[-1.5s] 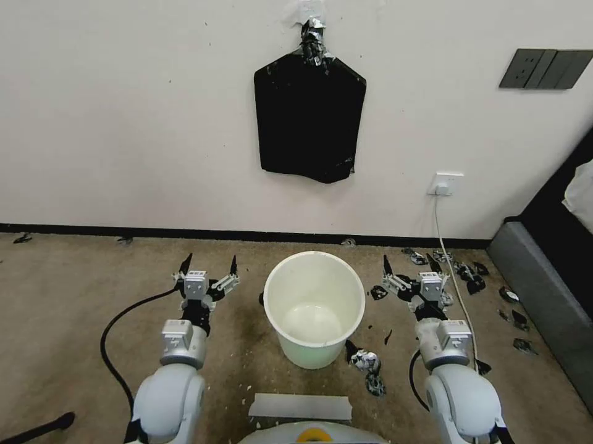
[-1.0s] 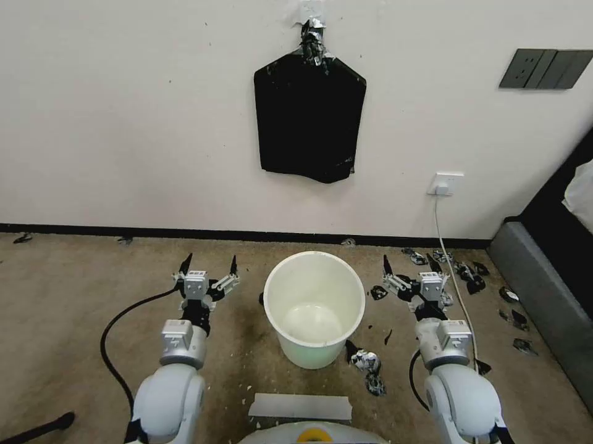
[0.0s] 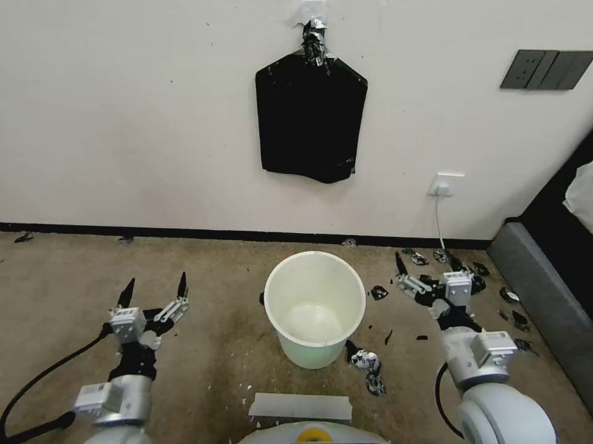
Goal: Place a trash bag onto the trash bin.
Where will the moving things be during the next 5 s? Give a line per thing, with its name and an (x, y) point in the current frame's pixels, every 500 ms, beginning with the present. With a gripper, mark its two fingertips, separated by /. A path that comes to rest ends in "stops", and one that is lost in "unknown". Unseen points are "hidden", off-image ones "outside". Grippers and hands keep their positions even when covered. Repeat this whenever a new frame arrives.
robot's left gripper: (137, 282)/(186, 276) (162, 271)/(210, 273) (157, 260)/(209, 263) (161, 263)/(211, 264) (165, 269)/(213, 268) (158, 274)/(207, 271) (157, 275)/(206, 272) (160, 279)/(208, 276) stops
robot's right gripper: (443, 253)/(396, 256) (423, 207)/(376, 215) (390, 142)/(343, 163) (354, 74)/(309, 95) (338, 43)/(292, 57) (328, 42)/(288, 52) (328, 50)/(295, 57) (319, 53)/(302, 56) (317, 52)/(310, 54) (313, 54)/(313, 54) (317, 60)/(317, 60)

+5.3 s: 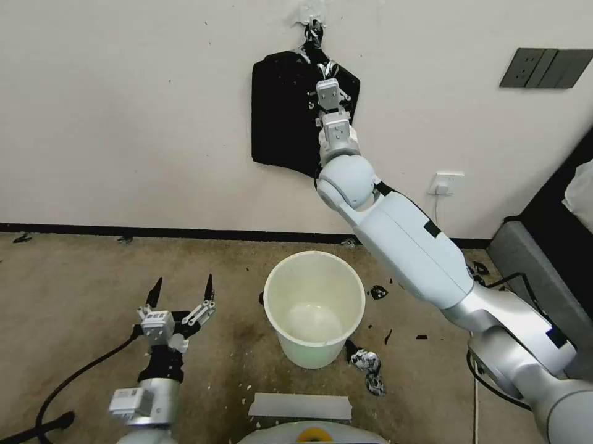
robot's left gripper: (164, 282)/(211, 278) (165, 279)/(213, 276) (169, 277)/(217, 275) (170, 276)/(219, 274) (184, 237)/(232, 243) (189, 173)/(232, 188) (228, 130)/(268, 146) (252, 109)/(289, 133) (261, 112)/(294, 138) (270, 112)/(301, 139) (267, 111)/(291, 132)
robot's right gripper: (324, 76)/(323, 76) (321, 103)/(321, 103) (320, 136)/(320, 136) (315, 169)/(314, 169) (312, 187)/(312, 187) (298, 180)/(298, 180) (300, 175)/(300, 175) stops

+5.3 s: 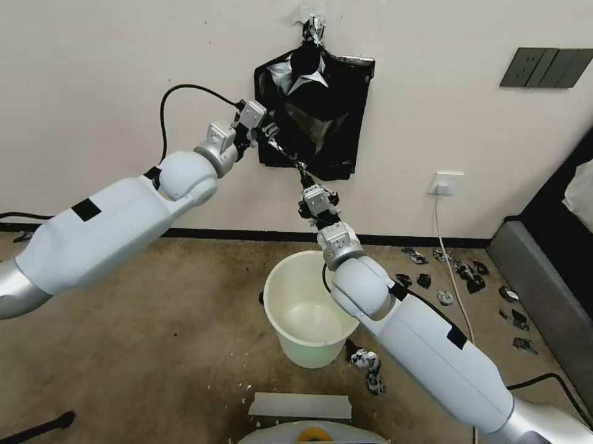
black trash bag: (310, 117) (311, 116) (312, 116) (311, 116) (311, 116) (311, 116) (311, 116) (305, 134) (296, 162) (306, 193) (316, 224)
robot's left gripper: (271, 103)/(284, 113) (281, 107)/(282, 107) (296, 104)/(296, 104) (288, 109)/(288, 109) (286, 110)/(286, 110) (287, 115)/(287, 115) (284, 116)/(284, 116) (282, 136)/(282, 136) (261, 153)/(261, 153) (287, 183)/(287, 183) (299, 227)/(299, 227)
robot's right gripper: (302, 173)/(302, 173) (306, 175)/(306, 175) (338, 139)/(322, 147) (326, 101)/(291, 129) (322, 105)/(296, 128) (317, 111)/(304, 123) (311, 115)/(311, 115) (316, 139)/(316, 139) (317, 164)/(317, 164) (349, 186)/(349, 187) (351, 222)/(351, 222)

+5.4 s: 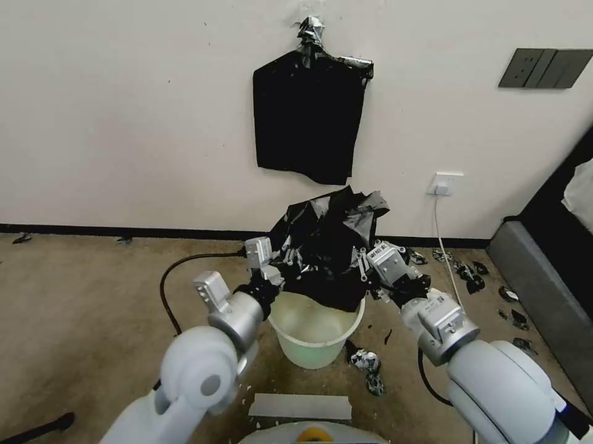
black trash bag: (324, 249) (331, 256) (326, 265) (320, 279) (313, 293) (307, 307) (307, 311) (308, 316) (309, 316) (312, 312) (311, 323)
robot's left gripper: (308, 238)/(308, 238) (327, 253)/(327, 252) (314, 268)/(314, 268) (286, 293)/(287, 293) (266, 309)/(266, 309) (257, 322)/(257, 322) (259, 329)/(259, 329) (256, 322)/(257, 322) (255, 324)/(256, 324) (260, 323)/(260, 323) (261, 322)/(261, 322)
robot's right gripper: (350, 230)/(350, 230) (350, 232)/(349, 233) (343, 253)/(343, 253) (343, 281)/(343, 281) (348, 301)/(348, 301) (358, 315)/(357, 315) (361, 322)/(361, 322) (363, 321)/(362, 321) (363, 319)/(363, 319) (369, 321)/(369, 321) (369, 329)/(369, 329)

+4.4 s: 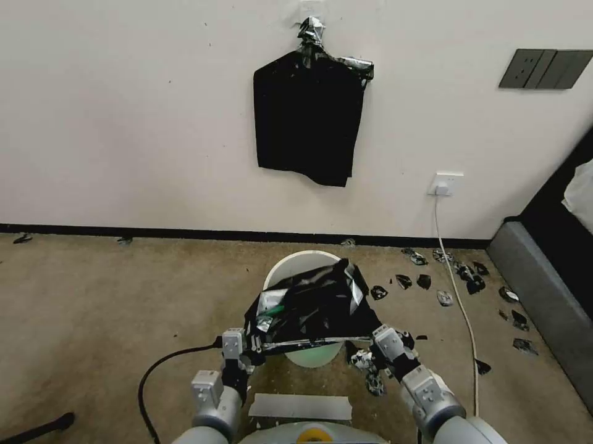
black trash bag: (312, 310) (311, 323) (309, 324) (308, 328) (308, 330) (308, 331) (308, 332) (308, 332) (307, 332) (305, 331) (301, 336)
robot's left gripper: (260, 321)/(260, 321) (260, 324)/(260, 324) (262, 316)/(263, 316) (246, 325)/(267, 329) (238, 329)/(273, 348) (228, 308)/(264, 333) (163, 251)/(216, 260) (143, 265)/(197, 266) (152, 277)/(204, 279) (161, 282)/(212, 284) (164, 284)/(215, 286)
robot's right gripper: (368, 316)/(367, 316) (370, 329)/(370, 329) (370, 328)/(369, 328) (376, 324)/(359, 337) (382, 324)/(349, 358) (374, 316)/(338, 355) (374, 250)/(337, 284) (333, 230)/(318, 264) (323, 239)/(313, 271) (321, 250)/(317, 268) (322, 259)/(319, 268)

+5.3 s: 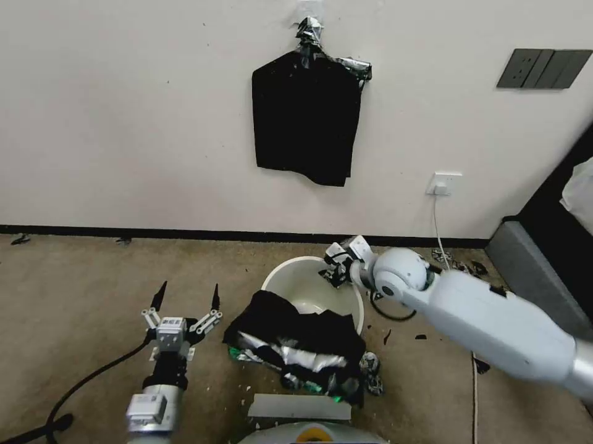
black trash bag: (298, 345) (275, 333) (271, 308) (270, 331) (272, 321) stops
pale green trash bin: (310, 313) (301, 310) (299, 300) (300, 322) (306, 318) stops
robot's left gripper: (167, 285)/(217, 287) (178, 291)/(226, 293) (175, 292)/(223, 294) (173, 292)/(222, 294) (174, 292)/(222, 294) (160, 294)/(209, 293) (141, 289)/(193, 285) (145, 288)/(196, 285) (150, 289)/(201, 286) (156, 291)/(205, 288) (209, 307)/(249, 306)
robot's right gripper: (325, 269)/(321, 273) (335, 280)/(333, 280) (346, 287)/(345, 287) (347, 314)/(346, 314) (356, 305)/(344, 303) (330, 255)/(295, 266) (275, 281)/(235, 293) (273, 294)/(233, 308) (271, 294)/(246, 303) (263, 293)/(260, 294) (265, 289)/(265, 289)

